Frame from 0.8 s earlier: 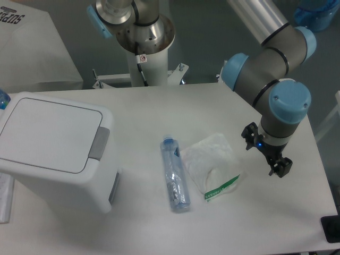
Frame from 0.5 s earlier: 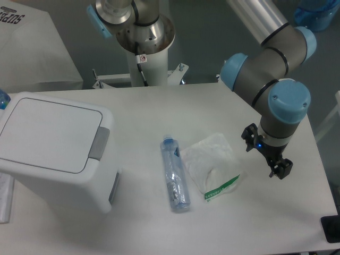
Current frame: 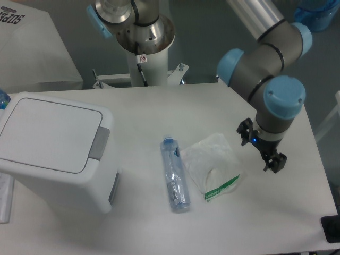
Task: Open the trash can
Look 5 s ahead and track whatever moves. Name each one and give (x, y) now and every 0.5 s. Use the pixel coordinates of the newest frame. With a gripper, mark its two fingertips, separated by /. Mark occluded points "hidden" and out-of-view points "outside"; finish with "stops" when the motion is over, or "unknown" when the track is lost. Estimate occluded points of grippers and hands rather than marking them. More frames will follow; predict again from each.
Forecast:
white trash can lid: (50, 135) (50, 135) (50, 135) (50, 135) (50, 135) (50, 135) (50, 135) (50, 135) (31, 122) (8, 107) (7, 106)
gripper: (268, 170)/(247, 147) (246, 160)/(225, 137) (223, 165)/(194, 147) (210, 170)/(176, 155) (175, 167)/(138, 150) (150, 161)/(113, 144) (142, 162)/(105, 144) (141, 162)/(105, 144) (140, 165)/(104, 147) (136, 168)/(101, 150) (140, 165)/(103, 147)

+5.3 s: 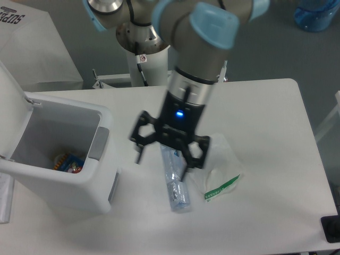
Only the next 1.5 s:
gripper: (174, 178)/(134, 161) (243, 188)/(205, 176) (271, 177)/(241, 159) (270, 177)/(242, 158)

